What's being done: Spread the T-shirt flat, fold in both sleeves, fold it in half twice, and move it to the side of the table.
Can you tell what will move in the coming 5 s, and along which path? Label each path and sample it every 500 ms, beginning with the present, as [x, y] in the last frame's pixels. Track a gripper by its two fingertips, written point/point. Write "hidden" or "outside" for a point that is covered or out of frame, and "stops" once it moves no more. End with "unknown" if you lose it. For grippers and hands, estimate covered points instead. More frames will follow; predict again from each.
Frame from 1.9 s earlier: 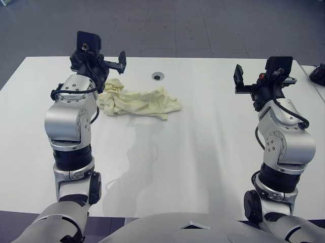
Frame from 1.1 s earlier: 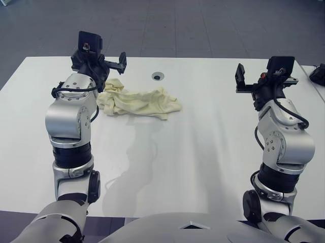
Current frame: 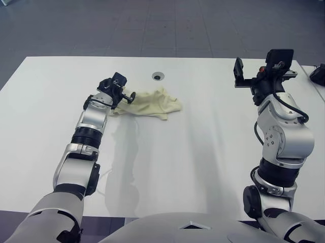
pale yellow T-shirt: [138, 101] [144, 106] [159, 116] [160, 118] [159, 117] [161, 119] [169, 124] [177, 130] [182, 135] [175, 139] [171, 148]
left gripper: [135, 93]/[107, 83] [152, 110]/[125, 98] [173, 123]/[144, 108] [149, 89]/[116, 78] [141, 79]/[105, 71] [145, 81]/[111, 73] [160, 94]/[136, 79] [174, 106]/[162, 86] [182, 119]/[179, 94] [162, 129]/[164, 105] [161, 133]/[162, 109]
right gripper: [238, 58]/[280, 56] [202, 94]/[236, 77] [180, 135]/[194, 109] [171, 136]/[181, 114] [169, 130]/[173, 120] [174, 133]/[175, 131] [186, 143]/[187, 140] [199, 152]/[200, 149] [209, 159]/[210, 155] [210, 156]/[211, 153] [210, 156]/[211, 152]

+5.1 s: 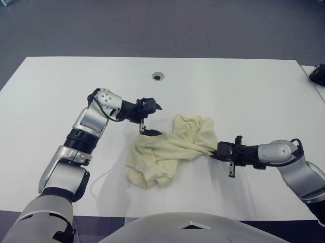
pale yellow T-shirt: [170, 150] [170, 150] [170, 150] [171, 145] [175, 111] [176, 48] [177, 33] [178, 48] [181, 101] [177, 135] [176, 145]
left gripper: [162, 134]/[162, 109] [166, 138]/[164, 121] [168, 137]/[168, 129] [165, 127]/[164, 124] [158, 71]/[158, 69] [152, 4]/[150, 2] outside [143, 15]/[142, 14] [145, 87]/[145, 84] [139, 158]/[139, 156] [138, 157]/[136, 147]
right gripper: [210, 156]/[211, 152] [208, 155]/[209, 151] [208, 155]/[209, 151] [208, 142]/[209, 139] [208, 74]/[210, 71] [219, 0]/[221, 0] outside [233, 18]/[235, 18] [226, 105]/[228, 102] [217, 174]/[218, 170] [214, 169]/[219, 159]

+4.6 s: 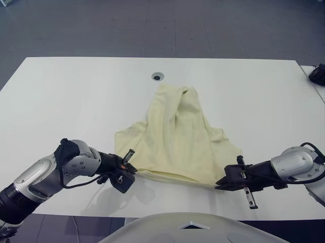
pale yellow T-shirt: [176, 142] [176, 145] [176, 148] [178, 151] [182, 155] [181, 161] [181, 161] [181, 161] [180, 159] [180, 155] [179, 154]
left gripper: [138, 173]/[138, 171] [138, 153]/[136, 142] [139, 133]/[134, 112] [135, 128]/[128, 104] [127, 134]/[120, 109] [127, 142]/[120, 114] [157, 89]/[137, 64] [163, 102]/[148, 82] [157, 100]/[142, 80] [151, 99]/[136, 79] [135, 108]/[119, 93]
right gripper: [215, 188]/[216, 183] [214, 165]/[220, 153] [213, 142]/[223, 123] [222, 142]/[234, 119] [238, 157]/[248, 133] [245, 144]/[257, 117] [216, 91]/[235, 73] [204, 100]/[217, 82] [205, 100]/[219, 80] [212, 101]/[225, 82] [223, 104]/[240, 92]

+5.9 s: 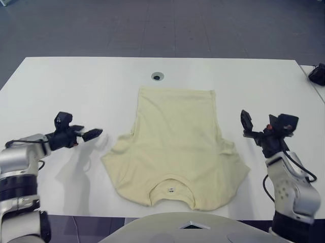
pale yellow T-shirt: [176, 152] [176, 152] [176, 152] [175, 151] [172, 146] [175, 146] [177, 146] [177, 146] stops
left gripper: [103, 131]/[84, 127] [109, 149]/[97, 146] [113, 163]/[107, 161] [109, 156]/[107, 156] [106, 139]/[105, 140] [129, 142]/[127, 143] [145, 150]/[141, 146] [128, 119]/[113, 115] [122, 106]/[98, 104] [125, 108]/[101, 105] [127, 109]/[103, 106]
right gripper: [243, 110]/[270, 115] [248, 106]/[276, 112] [251, 102]/[281, 110] [248, 100]/[278, 107] [250, 96]/[280, 104] [246, 95]/[275, 104] [243, 100]/[273, 108] [234, 138]/[263, 144] [223, 166]/[243, 171] [223, 171]/[236, 174] [232, 163]/[237, 166]

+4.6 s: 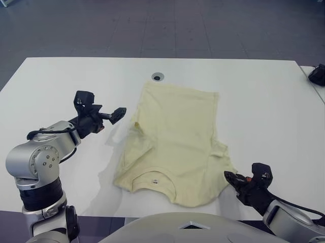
left gripper: [126, 108]/[102, 106] [127, 109]/[104, 106] [129, 110]/[106, 107] [132, 113]/[109, 108] [136, 118]/[113, 108] [142, 126]/[118, 110] [145, 129]/[121, 112] [139, 147]/[123, 125] [131, 170]/[124, 141] [131, 184]/[132, 156] [136, 190]/[141, 169]
right gripper: [224, 172]/[236, 174] [234, 161]/[238, 164] [227, 147]/[228, 150] [208, 134]/[213, 135] [210, 130]/[223, 125] [208, 153]/[227, 136] [205, 167]/[222, 145] [213, 178]/[225, 152] [225, 188]/[230, 158] [222, 193]/[224, 162] [211, 193]/[212, 167]

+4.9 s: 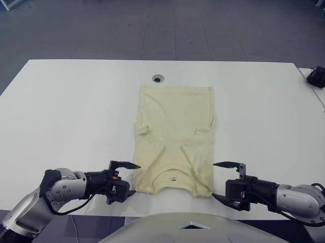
pale yellow T-shirt: [175, 141] [175, 142] [175, 142] [175, 142] [175, 142] [175, 142] [174, 137] [175, 156] [175, 156] [175, 144] [176, 132]
left gripper: [136, 191]/[141, 168] [138, 185]/[141, 176] [138, 182]/[139, 178] [137, 182]/[138, 179] [137, 182]/[138, 178] [137, 181]/[138, 178] [137, 177]/[138, 174] [130, 209]/[131, 204] [132, 196]/[133, 191] [139, 152]/[139, 148] [146, 109]/[145, 106]
right gripper: [212, 194]/[213, 165] [208, 189]/[207, 175] [205, 189]/[205, 186] [210, 196]/[210, 180] [211, 196]/[210, 179] [210, 191]/[208, 181] [210, 177]/[208, 173] [222, 208]/[223, 205] [223, 195]/[225, 192] [216, 154]/[218, 149] [209, 113]/[212, 107]

